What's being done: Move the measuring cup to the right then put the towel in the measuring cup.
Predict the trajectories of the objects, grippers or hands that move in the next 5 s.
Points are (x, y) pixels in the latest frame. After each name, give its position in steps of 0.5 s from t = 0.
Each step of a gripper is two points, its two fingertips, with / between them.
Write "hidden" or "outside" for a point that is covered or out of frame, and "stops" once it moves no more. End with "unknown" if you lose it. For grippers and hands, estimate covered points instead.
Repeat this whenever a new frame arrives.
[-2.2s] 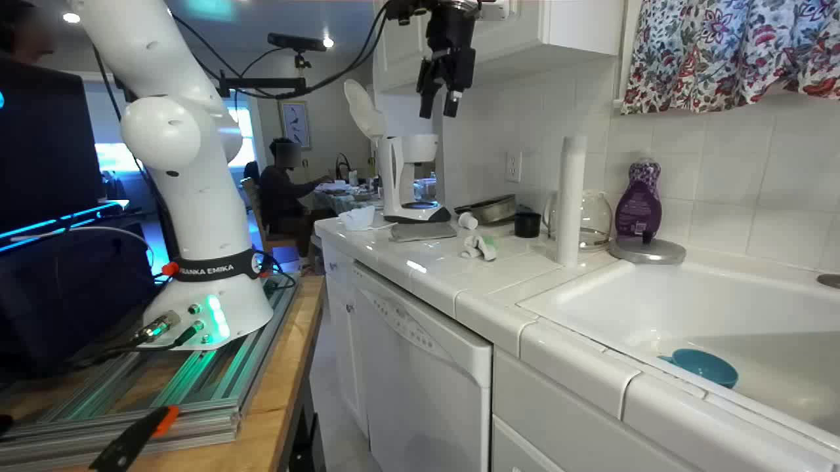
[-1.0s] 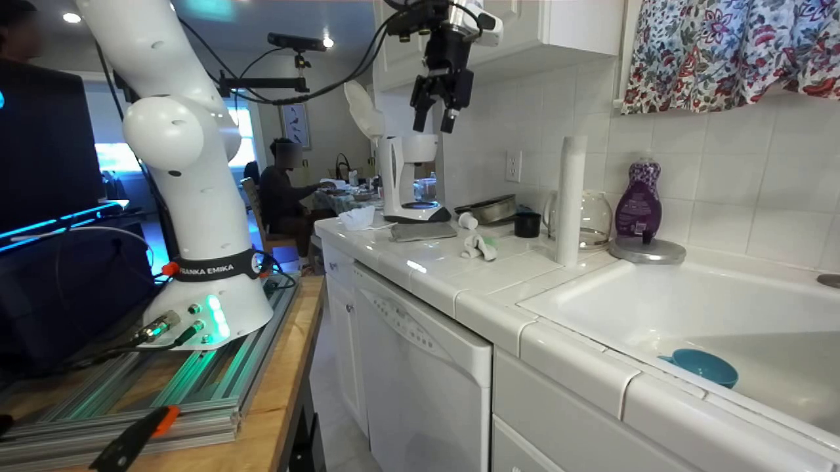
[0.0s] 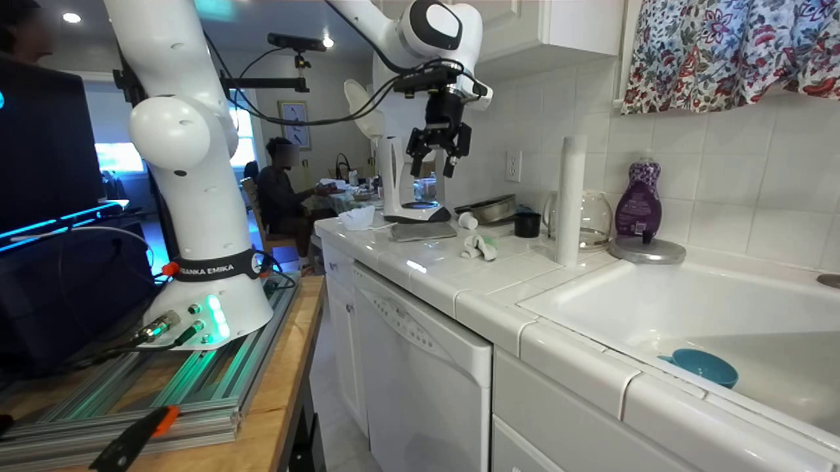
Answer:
gripper: (448, 176)/(418, 176) (459, 205)/(427, 210) (460, 219)/(431, 222) (476, 217)/(448, 220) (499, 220)/(472, 223) (511, 221)/(485, 223) (520, 217)/(496, 218) (521, 221)/(501, 220) (524, 220)/(517, 220) (521, 220)/(515, 220) (516, 215)/(510, 216)

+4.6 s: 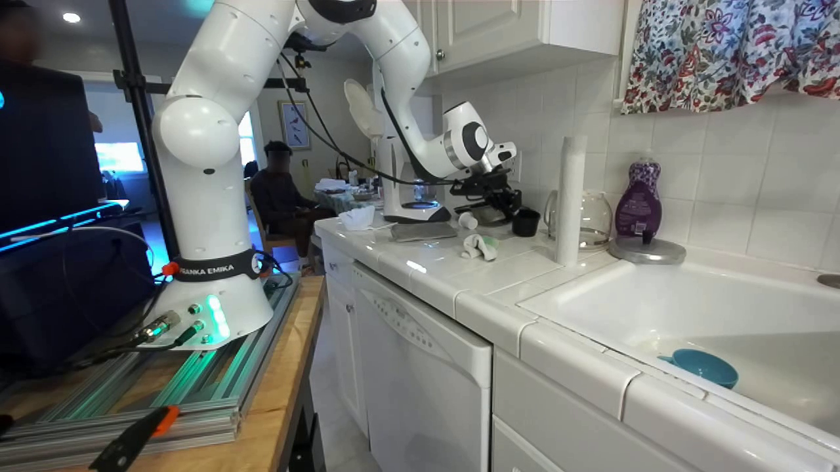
black measuring cup: (524, 223) (525, 220) (508, 217) (509, 222) (521, 233) (535, 246) (541, 255) stops
gripper: (517, 220)/(511, 220) (518, 211)/(512, 212) (493, 207)/(488, 210) (485, 208)/(483, 210) (502, 222)/(501, 223) (513, 237)/(512, 237) (520, 246)/(518, 247) (523, 247)/(519, 248) (508, 235)/(497, 237) (483, 227)/(462, 230) (488, 243)/(458, 245)

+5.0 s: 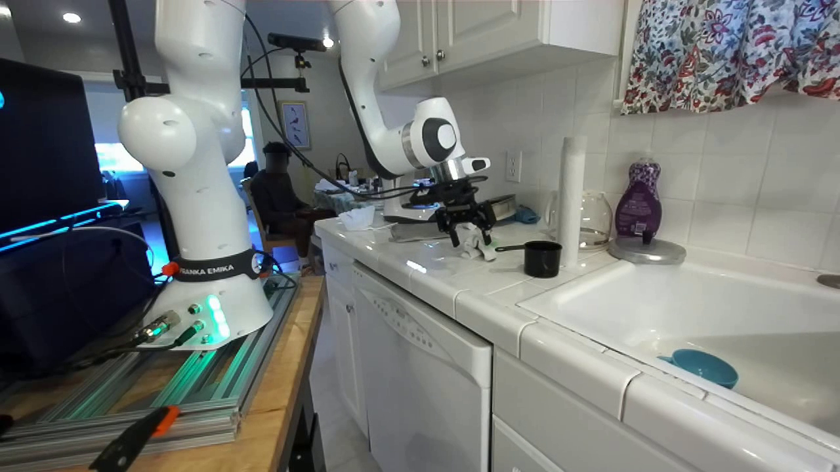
white and green towel: (479, 246) (476, 246) (484, 230) (496, 212) (502, 207) (505, 210) (507, 210) (510, 207) (521, 207) (535, 212) (542, 223)
gripper: (488, 243)/(458, 245) (475, 252)/(459, 253) (484, 236)/(479, 237) (490, 208)/(485, 210) (489, 204)/(485, 206) (492, 216)/(489, 218) (489, 195)/(484, 199) (488, 194)/(483, 197) (512, 190)/(505, 194) (530, 201)/(523, 204) (540, 212)/(532, 214)

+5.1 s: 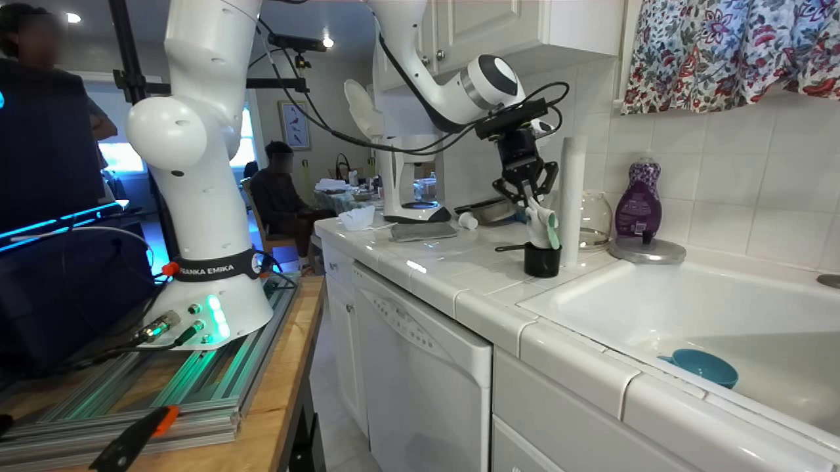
white and green towel: (543, 226) (541, 231) (539, 236) (537, 240) (532, 242) (532, 237) (532, 231) (528, 235) (532, 236) (534, 235) (539, 232)
gripper: (540, 214)/(534, 217) (542, 223)/(535, 224) (537, 231)/(531, 233) (537, 239)/(531, 240) (533, 242)/(526, 243) (528, 234)/(522, 235) (530, 219)/(524, 219) (518, 234)/(512, 234) (525, 236)/(519, 235) (533, 233)/(517, 232) (532, 228)/(526, 228)

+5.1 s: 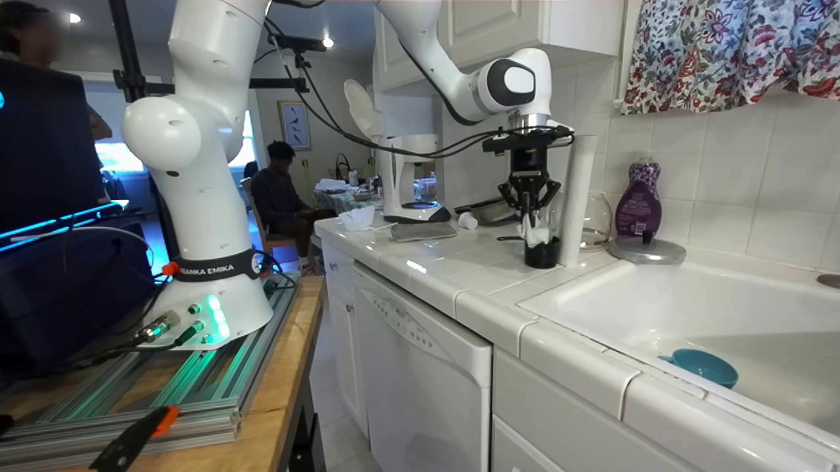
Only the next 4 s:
white paper towel roll: (577, 201) (579, 201) (589, 199) (635, 271) (686, 353) (693, 368) stops
gripper: (532, 227)/(527, 227) (543, 227)/(538, 227) (546, 232)/(541, 232) (541, 235)/(536, 235) (546, 240)/(541, 241) (542, 250)/(536, 250) (547, 242)/(530, 242) (541, 235)/(533, 235) (541, 227)/(521, 227)

